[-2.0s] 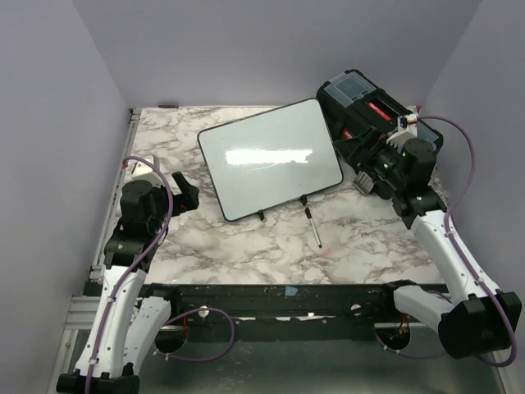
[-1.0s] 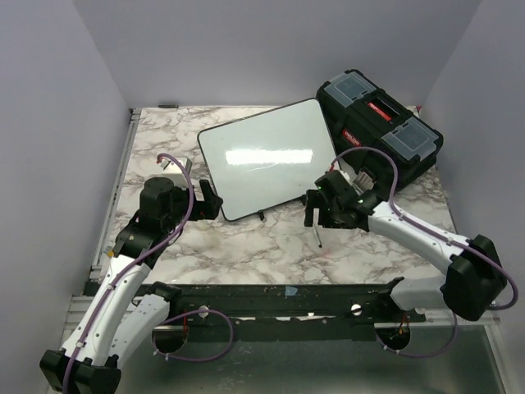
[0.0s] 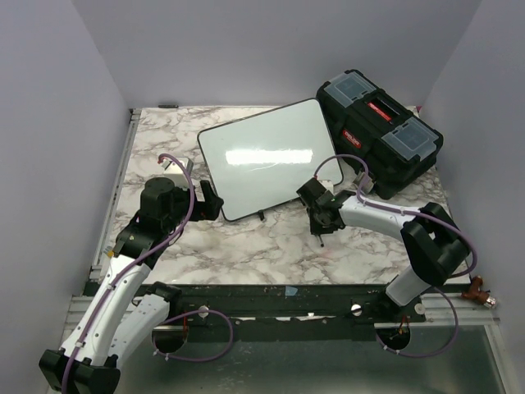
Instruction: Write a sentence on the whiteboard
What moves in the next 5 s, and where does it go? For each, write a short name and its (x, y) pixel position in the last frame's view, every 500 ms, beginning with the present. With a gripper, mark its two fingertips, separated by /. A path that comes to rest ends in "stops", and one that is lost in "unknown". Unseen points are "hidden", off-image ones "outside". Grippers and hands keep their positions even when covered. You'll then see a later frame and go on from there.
white marker pen: (317, 229) (308, 229) (282, 230) (263, 234) (258, 235) (257, 232) (258, 221) (260, 206) (262, 196) (261, 185) (261, 180)
black marker cap: hidden hidden (266, 210) (249, 215) (245, 217) (245, 215) (244, 205) (242, 190) (240, 181) (238, 172) (238, 169)
robot's left gripper: (197, 198)/(222, 200) (202, 199)/(226, 202) (226, 202)/(241, 207) (238, 205)/(251, 209) (246, 209)/(250, 210) (248, 210)/(249, 210) (246, 193)/(247, 194) (244, 182)/(245, 183) (242, 171)/(242, 172) (239, 161)/(240, 161) (239, 159)/(240, 159)
robot's right gripper: (316, 231)/(320, 231) (313, 230)/(314, 230) (283, 231)/(283, 231) (260, 235)/(260, 235) (258, 235)/(258, 235) (253, 237)/(264, 225) (253, 208)/(271, 196) (260, 202)/(272, 192) (265, 196)/(269, 187) (260, 189)/(260, 181) (256, 182)/(256, 176)

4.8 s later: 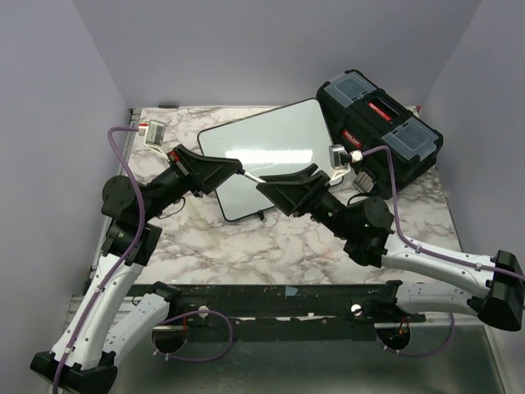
black marker cap: (238, 170) (237, 168) (236, 166) (236, 167) (236, 168) (235, 168) (235, 169) (233, 170) (232, 171) (232, 175) (223, 169)
robot's left gripper: (239, 160)/(240, 160) (239, 159)/(240, 159) (239, 157)/(240, 157) (238, 156)/(239, 157) (238, 158)/(239, 158) (236, 157)/(237, 157) (235, 158)/(236, 158) (234, 159)/(235, 160) (232, 160)/(233, 160) (231, 161)/(232, 161) (232, 169)/(232, 169)
robot's right gripper: (258, 184)/(258, 178) (253, 180)/(254, 175) (248, 179)/(249, 176) (247, 179)/(249, 175) (249, 178)/(250, 175) (248, 180)/(249, 176) (248, 181)/(249, 177) (248, 181)/(249, 177) (247, 180)/(247, 179) (246, 182)/(247, 181) (248, 189)/(248, 188)

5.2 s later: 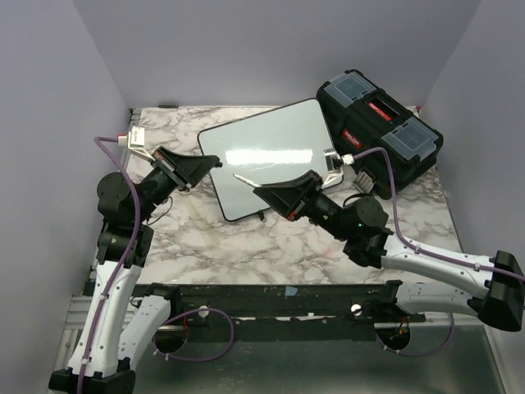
white marker pen: (254, 185) (273, 181) (277, 188) (287, 193) (294, 195) (297, 198) (302, 197) (307, 197) (313, 196) stops
black marker cap: (217, 164) (202, 167) (191, 195) (191, 217) (200, 229) (204, 228) (213, 220) hidden hidden hidden (225, 220)
robot's left gripper: (217, 156)/(218, 156) (198, 161)/(200, 160) (188, 197)/(190, 195) (180, 215)/(184, 211) (177, 217)/(182, 213) (187, 227)/(188, 226) (215, 229)/(215, 229) (199, 224)/(199, 223) (225, 232)/(225, 232) (235, 230)/(235, 230) (205, 180)/(221, 174)
robot's right gripper: (255, 188)/(256, 187) (274, 184)/(274, 183) (273, 193)/(274, 192) (287, 195)/(288, 194) (292, 197)/(294, 196) (294, 198)/(296, 198) (304, 197)/(305, 196) (311, 197)/(312, 196) stops

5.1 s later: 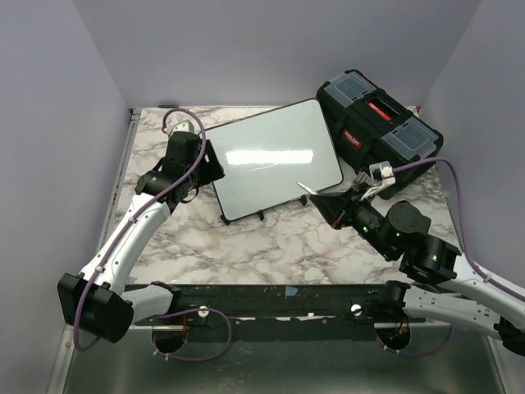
white marker pen: (314, 194) (311, 194) (308, 194) (302, 195) (286, 193) (270, 191) (258, 183) (247, 171) (234, 162) (229, 157) (231, 161)
robot's left gripper: (201, 176)/(222, 169) (202, 121)/(223, 119) (206, 104)/(222, 104) (210, 117)/(224, 114) (208, 133)/(219, 129) (208, 137)/(217, 134) stops
robot's right gripper: (312, 194)/(314, 194) (313, 194)/(315, 193) (312, 195)/(314, 194) (299, 194)/(301, 193) (280, 193)/(282, 192) (265, 189)/(268, 188) (257, 183)/(259, 182) (245, 171)/(247, 171) (223, 159)/(225, 158) (222, 155)/(224, 155) (222, 150)/(224, 150)

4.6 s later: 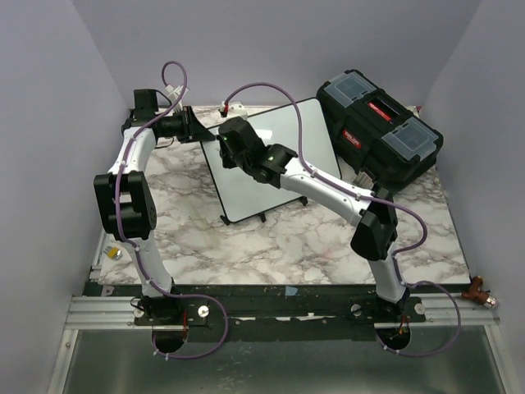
white marker pen: (229, 156) (231, 163) (233, 170) (236, 174) (242, 163) (249, 163) (257, 164) (262, 166) (268, 169) (268, 172) (267, 175)
robot's left gripper: (212, 136)/(214, 136) (212, 136)/(214, 135) (212, 136)/(214, 136) (212, 136)/(214, 136) (212, 136)/(214, 136) (211, 138)/(213, 138) (206, 144)/(214, 144) (200, 136)/(213, 138) (192, 137)/(210, 138) (194, 130)/(214, 134) (232, 163)/(245, 167)
robot's right gripper: (221, 154)/(224, 153) (224, 151)/(226, 151) (225, 154)/(227, 153) (234, 176)/(236, 175) (237, 163)/(239, 162) (248, 169)/(250, 169) (253, 167)/(255, 166) (260, 170)/(262, 170) (264, 171)/(266, 171) (266, 179)/(268, 177) (263, 180)/(264, 178)

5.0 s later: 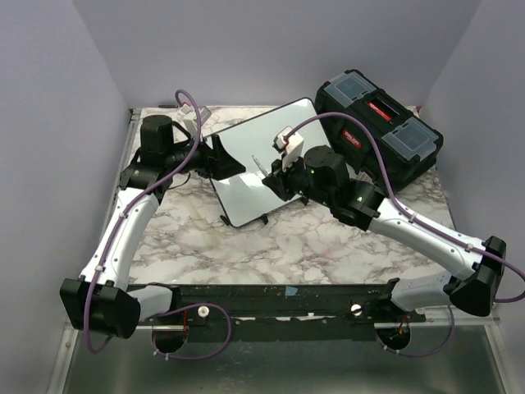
white marker pen: (267, 175) (265, 180) (263, 185) (263, 184) (263, 182) (267, 170) (271, 158) stops
robot's left gripper: (231, 162)/(244, 166) (244, 160)/(251, 162) (255, 164)/(256, 164) (256, 168)/(257, 169) (255, 164)/(255, 164) (253, 144)/(253, 144) (250, 136)/(250, 136) stops
robot's right gripper: (263, 180)/(265, 178) (258, 185)/(259, 183) (256, 187)/(257, 185) (256, 187)/(257, 185) (247, 193)/(269, 174) (265, 165)/(274, 152) (263, 163)/(265, 154) (258, 159)/(259, 155) (258, 157)/(259, 155) stops

